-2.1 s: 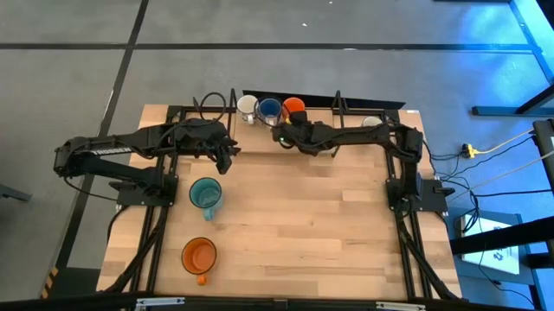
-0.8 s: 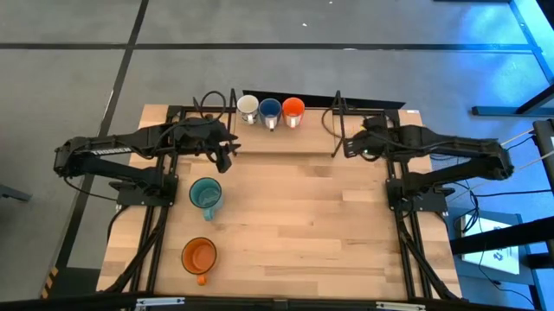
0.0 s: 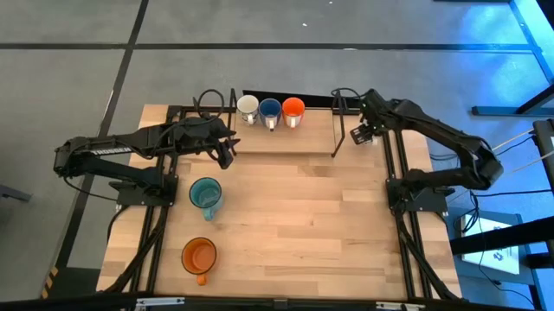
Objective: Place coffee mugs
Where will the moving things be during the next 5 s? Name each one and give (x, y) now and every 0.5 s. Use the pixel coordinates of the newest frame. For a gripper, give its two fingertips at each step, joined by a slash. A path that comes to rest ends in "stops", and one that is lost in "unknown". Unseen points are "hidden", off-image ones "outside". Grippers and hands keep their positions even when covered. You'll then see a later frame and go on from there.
white patterned mug: (371, 129) (371, 129) (371, 129) (373, 137) (359, 164) (332, 174) (321, 174) (311, 175) stops
robot's right gripper: (364, 133)/(374, 129) (363, 134)/(370, 131) (366, 135)/(366, 134) (368, 141)/(368, 141) (357, 165)/(357, 165) (329, 179)/(329, 179) (312, 179)/(312, 178) (305, 180)/(306, 179) (303, 181)/(306, 177) (309, 175)/(314, 166) (319, 195)/(324, 186)

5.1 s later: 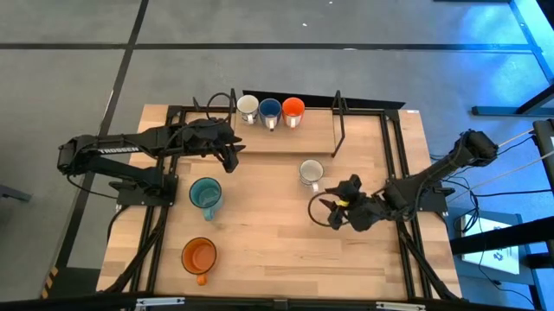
white patterned mug: (311, 175) (311, 175) (311, 175) (321, 176) (315, 182) (296, 186) (276, 187) stops
robot's left gripper: (242, 141)/(245, 146) (242, 141)/(245, 146) (242, 141)/(245, 147) (242, 141)/(245, 147) (236, 145)/(238, 151) (213, 147)/(215, 153) (212, 147)/(214, 154) (212, 146)/(214, 153) (212, 145)/(214, 152) (213, 149)/(214, 156) (213, 150)/(214, 157)
robot's right gripper: (319, 199)/(324, 191) (315, 194)/(321, 188) (311, 189)/(319, 184) (311, 187)/(313, 186) (300, 194)/(300, 194) (271, 200)/(271, 200) (270, 206)/(270, 205) (286, 205)/(288, 197) (296, 215)/(301, 209) (285, 214)/(290, 207) (288, 214)/(295, 207)

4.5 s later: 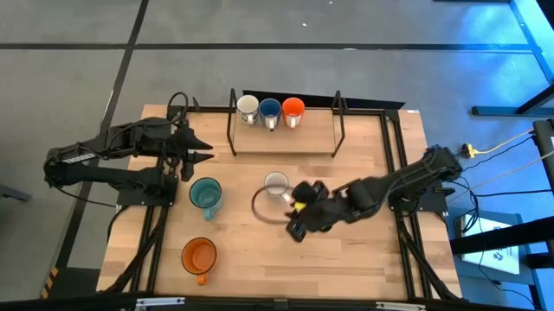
white patterned mug: (276, 186) (276, 186) (276, 186) (276, 186) (271, 184) (266, 159) (255, 138) (247, 136) (248, 132) (244, 135) (243, 136)
robot's right gripper: (285, 214)/(290, 207) (288, 214)/(295, 207) (285, 207)/(295, 199) (282, 198)/(286, 194) (279, 195)/(281, 193) (270, 173)/(272, 171) (258, 147)/(261, 146) (252, 143)/(254, 142) (251, 142)/(253, 141) (247, 144)/(252, 142) (243, 146)/(254, 140)

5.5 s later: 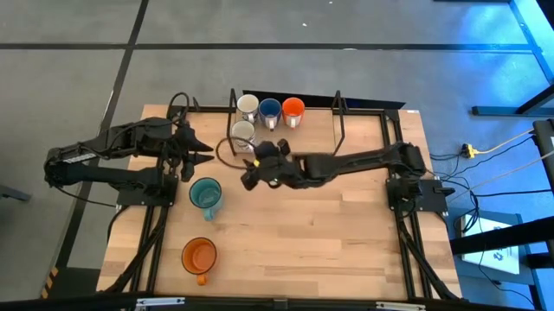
large teal mug: (206, 196) (206, 196) (206, 196) (206, 196) (206, 196) (207, 200) (221, 199) (246, 205) (266, 208) (273, 207) (274, 207)
robot's left gripper: (213, 151)/(214, 158) (205, 169)/(205, 175) (197, 171)/(199, 177) (196, 178)/(200, 186) (200, 182)/(204, 190) (204, 189)/(205, 191) (217, 188)/(217, 188) (243, 190)/(244, 191) (266, 196)/(267, 197) (269, 194)/(271, 197) (263, 186)/(265, 192)
robot's right gripper: (243, 159)/(254, 150) (262, 198)/(271, 188) (284, 220)/(293, 211) (286, 226)/(294, 215) (283, 222)/(292, 212) (299, 220)/(307, 209) (309, 230)/(317, 220) (309, 237)/(317, 227) (308, 235)/(316, 225) (308, 238)/(316, 228) (300, 239)/(307, 228)

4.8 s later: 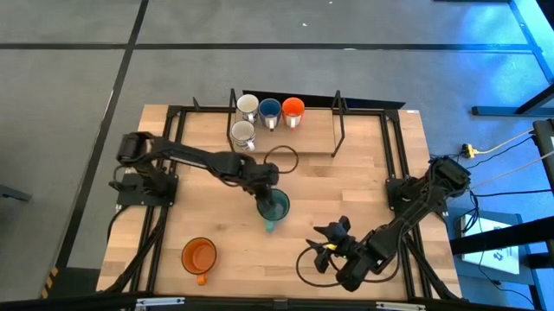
large teal mug: (274, 207) (274, 207) (274, 207) (274, 207) (274, 206) (274, 206) (274, 206) (274, 206) (274, 205) (274, 202) (277, 196)
robot's left gripper: (267, 191)/(270, 197) (244, 183)/(246, 190) (254, 192)/(257, 198) (254, 199)/(256, 205) (258, 202)/(260, 208) (253, 206)/(254, 213) (231, 189)/(232, 196) (222, 182)/(222, 189) stops
robot's right gripper: (306, 239)/(313, 229) (292, 225)/(299, 215) (287, 218)/(294, 208) (291, 211)/(298, 201) (287, 214)/(294, 204) (293, 220)/(300, 209) (280, 240)/(288, 229) (272, 228)/(284, 223) (268, 225)/(279, 220) (272, 220)/(276, 218) (274, 219)/(277, 217)

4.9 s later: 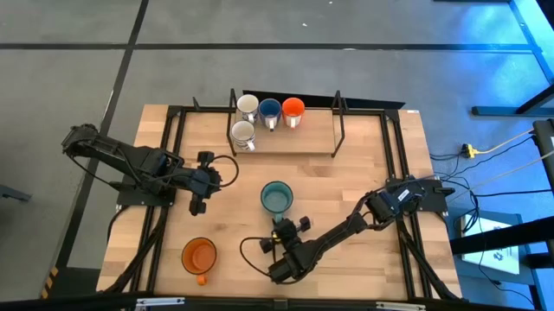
large teal mug: (277, 200) (276, 182) (274, 165) (275, 153) (277, 146) (283, 144) (289, 143) (279, 150) (262, 184) (257, 194) (254, 198)
robot's left gripper: (222, 182)/(221, 189) (216, 177)/(216, 185) (211, 173)/(211, 181) (211, 174)/(211, 182) (211, 174)/(211, 181) (212, 169)/(212, 177) (212, 169)/(212, 177) (213, 169)/(212, 177) (213, 170)/(213, 177) (216, 175)/(216, 183) (217, 177)/(217, 184)
robot's right gripper: (273, 218)/(276, 217) (272, 205)/(275, 203) (270, 181)/(273, 180) (279, 175)/(282, 174) (274, 162)/(277, 161) (271, 156)/(274, 155) (268, 155)/(269, 155) (261, 167)/(262, 166) (250, 205)/(250, 204) (247, 218)/(247, 217) (250, 223)/(253, 217)

